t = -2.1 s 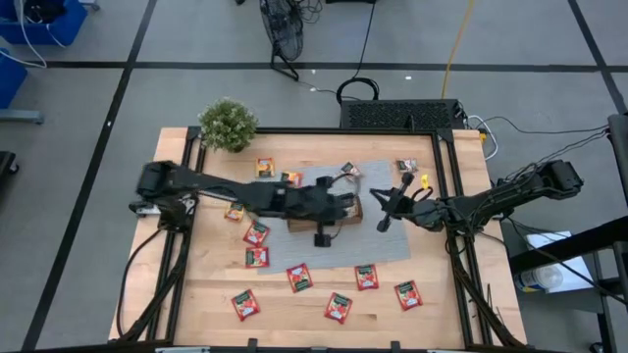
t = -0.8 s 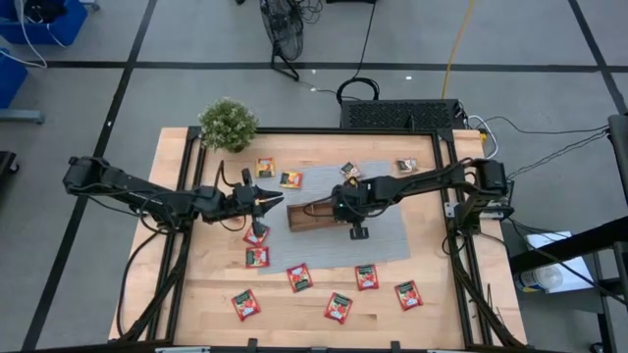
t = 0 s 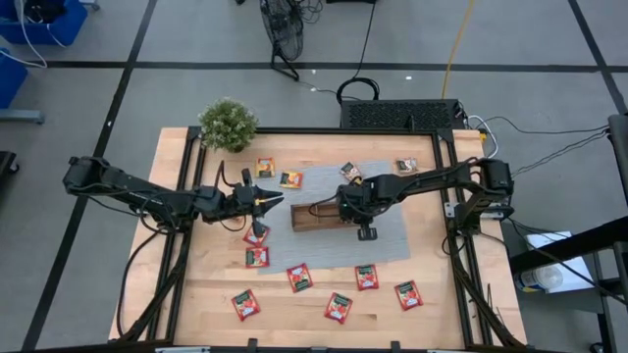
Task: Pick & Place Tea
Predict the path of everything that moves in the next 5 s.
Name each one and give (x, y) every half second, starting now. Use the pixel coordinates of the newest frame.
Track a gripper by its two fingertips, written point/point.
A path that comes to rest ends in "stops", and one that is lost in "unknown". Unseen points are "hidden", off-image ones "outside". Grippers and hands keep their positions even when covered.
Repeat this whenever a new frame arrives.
robot's right gripper: (355, 218)/(355, 218) (350, 216)/(350, 216) (347, 209)/(347, 209) (346, 211)/(346, 211) (346, 209)/(346, 209) (352, 207)/(352, 207) (388, 172)/(390, 169) (394, 170)/(402, 161) (399, 171)/(406, 162) (403, 168)/(409, 161) (406, 164)/(406, 164)

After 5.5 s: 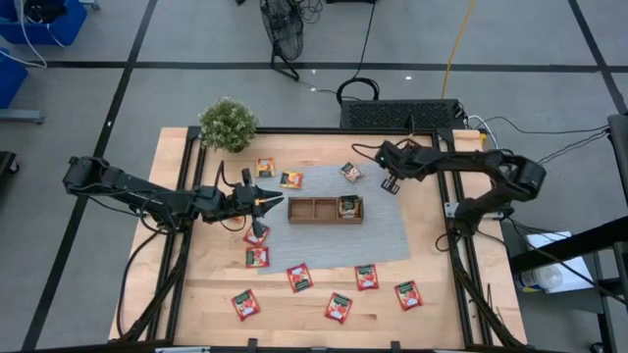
dark tea packet: hidden hidden (347, 218) (347, 209) (346, 199) (344, 200) (347, 202) hidden hidden hidden hidden
robot's right gripper: (396, 166)/(396, 166) (371, 178)/(371, 178) (357, 219)/(357, 219) (351, 208)/(351, 208) (356, 203)/(356, 203) (354, 204)/(354, 204) (345, 204)/(347, 196) (347, 210)/(347, 209) (348, 212)/(348, 212) stops

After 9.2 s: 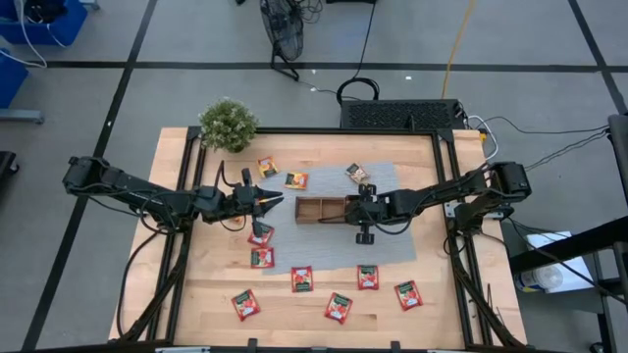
dark tea packet: (357, 174) (357, 174) (357, 174) (357, 174) (356, 173) (355, 172) hidden hidden (365, 179) (362, 186) (356, 196)
robot's right gripper: (352, 214)/(352, 214) (350, 217)/(351, 213) (340, 196)/(341, 190) (342, 167)/(346, 156) (354, 158)/(359, 148) (354, 180)/(359, 168) (357, 177)/(359, 172) (362, 160)/(362, 160) (369, 179)/(369, 178) (362, 204)/(362, 204) (352, 205)/(352, 205)

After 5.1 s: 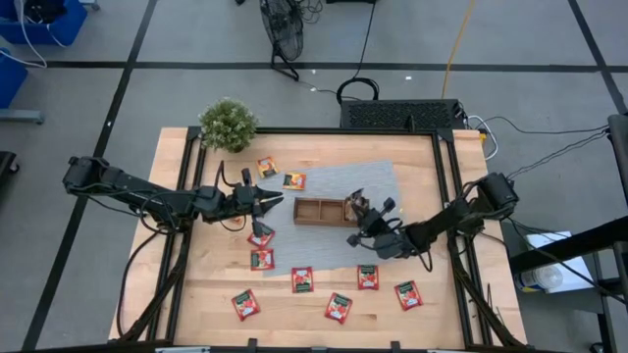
dark tea packet: (355, 198) (355, 201) (355, 204) (355, 208) stops
robot's right gripper: (352, 204)/(352, 204) (348, 211)/(348, 210) (349, 210)/(350, 209) (347, 211)/(353, 204) (345, 207)/(351, 200) (346, 237)/(348, 229) (350, 227)/(350, 227) (350, 218)/(350, 218) (355, 215)/(355, 215) (352, 218)/(352, 218) (348, 219)/(348, 219)

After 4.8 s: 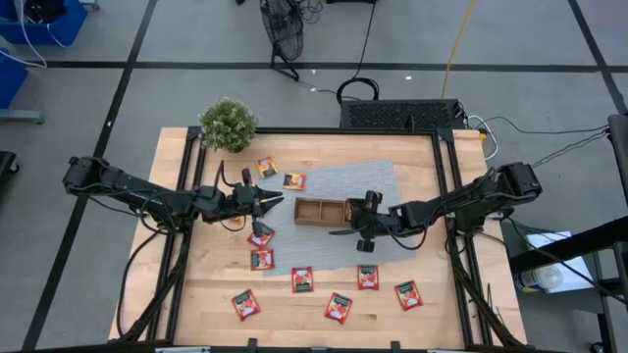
red tea packet: (408, 295) (408, 295) (408, 295) (408, 295) (408, 295) (408, 295) (408, 295) (408, 295) (404, 285) (399, 273) (394, 261)
robot's right gripper: (351, 219)/(351, 219) (350, 235)/(350, 235) (361, 232)/(361, 232) (362, 220)/(362, 220) (361, 239)/(361, 239) (375, 295)/(371, 286) (412, 297)/(409, 285) (400, 294)/(399, 283) (378, 270)/(377, 259) (395, 281)/(391, 270) (396, 272)/(393, 265)

